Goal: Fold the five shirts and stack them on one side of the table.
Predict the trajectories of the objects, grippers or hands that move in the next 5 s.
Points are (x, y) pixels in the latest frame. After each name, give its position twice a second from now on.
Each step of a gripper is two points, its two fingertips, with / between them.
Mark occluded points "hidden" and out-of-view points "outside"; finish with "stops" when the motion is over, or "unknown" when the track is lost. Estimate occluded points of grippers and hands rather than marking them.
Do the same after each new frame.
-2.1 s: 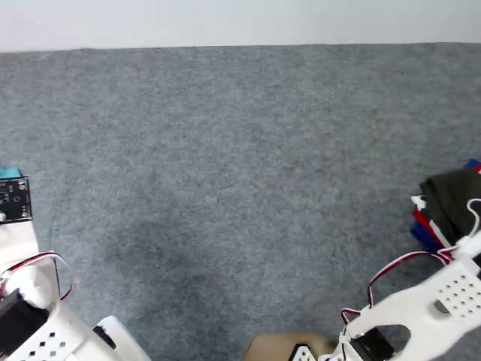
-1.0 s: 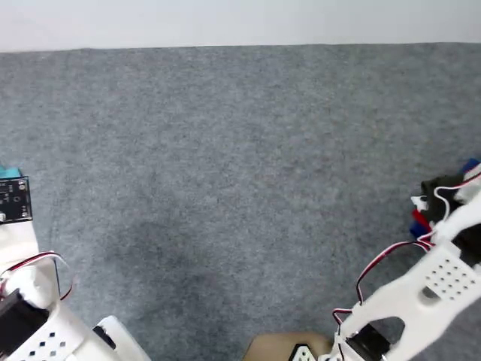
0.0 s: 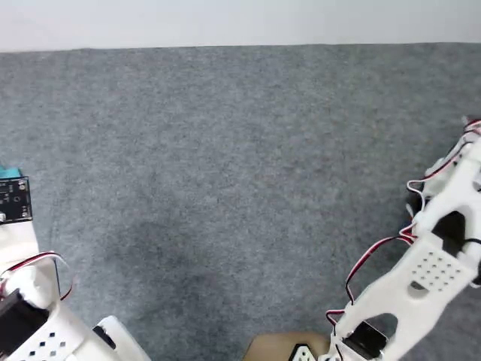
teal printed shirt: (6, 185) (6, 185) (6, 185) (6, 185) (6, 185) (6, 185) (6, 187) (3, 182) (4, 173) (134, 96) (204, 162)
left gripper: (50, 284)/(44, 281) (50, 284)/(44, 281) (54, 287)/(48, 284) (55, 287)/(49, 284) (27, 254)/(15, 248) outside outside outside outside (111, 75)/(107, 74) (177, 129)/(170, 126)
right gripper: (439, 190)/(449, 188) outside outside outside outside (464, 191)/(473, 191) (462, 193)/(471, 193) (453, 190)/(462, 190) (443, 187)/(452, 187) (446, 191)/(455, 191) (446, 191)/(455, 191)

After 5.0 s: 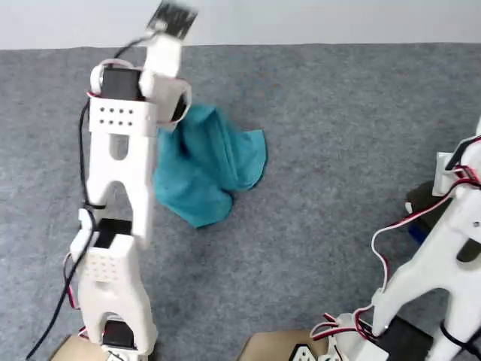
teal printed shirt: (204, 162) (198, 167) (196, 168) (192, 167) (202, 142) (148, 166) (118, 188) (116, 193) stops
left gripper: (177, 129)/(170, 126) (122, 157)/(96, 148) (141, 154)/(118, 144) (142, 139)/(134, 135) (160, 113)/(155, 110) (89, 127)/(84, 125) (26, 164)/(20, 162) outside outside outside outside
right gripper: (446, 191)/(455, 191) (416, 190)/(425, 189) (403, 192)/(412, 190) (401, 193)/(410, 191) (401, 193)/(410, 191) (401, 193)/(410, 191) (401, 193)/(410, 191) (361, 190)/(371, 187) (287, 198)/(300, 190) (209, 213)/(225, 197) (199, 196)/(212, 182)

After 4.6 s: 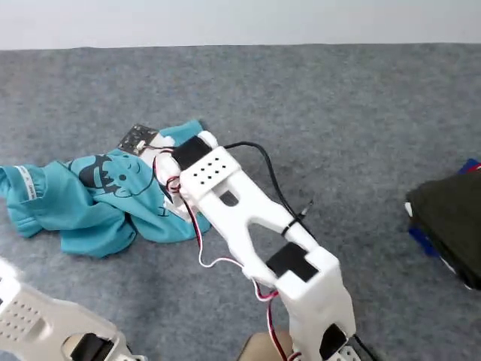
teal printed shirt: (116, 193) (116, 193) (116, 193) (116, 193) (116, 193) (116, 193) (116, 191) (107, 187) stops
right gripper: (194, 217)/(210, 199) (200, 191)/(213, 178) (204, 171)/(215, 161) (199, 179)/(214, 167) (192, 209)/(208, 195) (181, 229)/(197, 214) (192, 217)/(197, 212) (192, 176)/(199, 170) (195, 182)/(207, 171) (189, 193)/(203, 179) (186, 186)/(201, 171)

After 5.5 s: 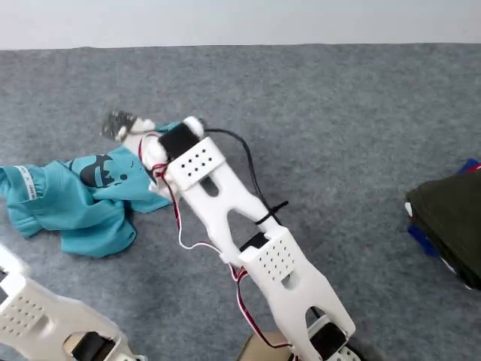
teal printed shirt: (107, 187) (107, 187) (107, 185) (111, 185) (139, 187) (166, 186) (162, 179) (159, 176) stops
left gripper: outside outside outside outside (46, 202)/(40, 198) (105, 219)/(100, 215) (94, 183)/(88, 179) (96, 169)/(82, 160) (116, 207)/(91, 189) (125, 251)/(100, 226) (123, 245)/(99, 222)
right gripper: (174, 197)/(190, 182) (188, 205)/(199, 192) (188, 189)/(192, 185) (198, 175)/(203, 170) (245, 169)/(249, 165) (285, 165)/(290, 161) (283, 166)/(288, 162) (282, 166)/(286, 162) (282, 167)/(286, 163) (281, 170)/(286, 166) (273, 173)/(277, 169)

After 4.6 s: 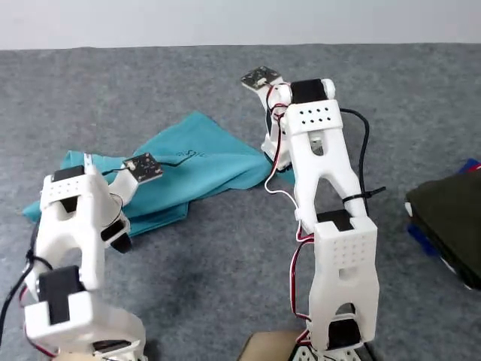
teal printed shirt: (158, 178) (156, 178) (156, 178) (157, 172) (157, 169) (155, 173) (150, 178) stops
left gripper: (124, 252)/(99, 227) (123, 243)/(99, 220) (123, 241)/(107, 226) (106, 210)/(99, 202) (97, 170)/(93, 165) (102, 161)/(97, 157) (91, 158)/(86, 155) (67, 163)/(62, 160) (62, 164)/(57, 162) stops
right gripper: (281, 171)/(286, 167) (271, 173)/(275, 169) (271, 173)/(275, 169) (271, 162)/(276, 158) (304, 143)/(317, 135) (300, 150)/(319, 139) (264, 200)/(281, 182) (244, 219)/(260, 199) (224, 221)/(240, 201) (233, 204)/(250, 186) (242, 200)/(258, 184)

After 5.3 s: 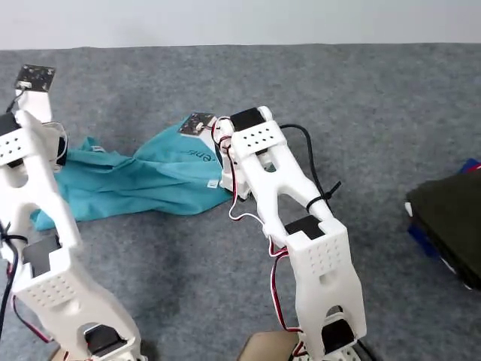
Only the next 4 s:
teal printed shirt: (147, 177) (147, 177) (147, 177) (147, 176) (143, 169) (164, 151) (205, 167) (222, 226) (208, 245)
left gripper: (62, 165)/(58, 163) (62, 165)/(58, 163) (62, 165)/(58, 163) (63, 166)/(58, 164) (76, 152)/(71, 150) (47, 106)/(42, 101) (9, 152)/(7, 150) outside (0, 233)/(0, 236)
right gripper: (241, 199)/(257, 183) (233, 198)/(246, 185) (225, 198)/(232, 191) (223, 189)/(228, 185) (243, 152)/(248, 147) (290, 97)/(296, 91) (389, 70)/(394, 65) (444, 130)/(449, 125) (437, 169)/(441, 164)

